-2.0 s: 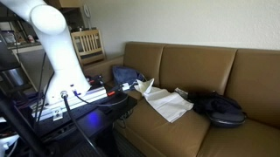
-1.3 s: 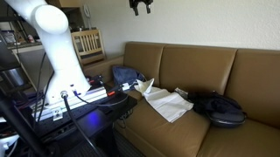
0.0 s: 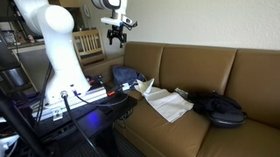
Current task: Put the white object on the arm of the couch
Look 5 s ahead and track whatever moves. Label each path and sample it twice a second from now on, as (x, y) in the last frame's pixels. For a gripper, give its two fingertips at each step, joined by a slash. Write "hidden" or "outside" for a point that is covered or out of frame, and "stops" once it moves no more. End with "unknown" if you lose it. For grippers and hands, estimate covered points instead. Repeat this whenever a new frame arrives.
gripper: (122, 48)/(112, 45) (118, 65)/(110, 62) (117, 67)/(109, 65) (110, 75)/(106, 71) (98, 79)/(97, 75) (102, 82)/(101, 78) (108, 85)/(106, 82) (112, 89)/(110, 86) (112, 94)/(110, 90) (111, 95)/(110, 92) (111, 94)/(111, 94)

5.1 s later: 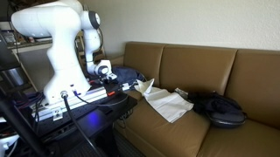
white charger with cable: (126, 86) (117, 82) (106, 72) (95, 61) (86, 51) (85, 46) (88, 43) (93, 40) (101, 51) (106, 58) (111, 58)
gripper: (111, 94)/(111, 94) (107, 78)/(107, 77) (89, 62)/(88, 62) (73, 53)/(73, 52) (75, 40)/(75, 39) (73, 36)/(72, 35) (79, 32)/(79, 31) (86, 29)/(85, 29) (95, 43)/(95, 42) (108, 59)/(108, 58) (114, 63)/(113, 63)

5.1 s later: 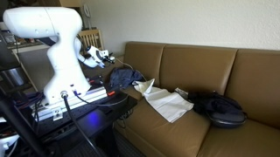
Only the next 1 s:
gripper: (114, 63)/(113, 62) (112, 62)/(109, 60) (118, 55)/(115, 55)

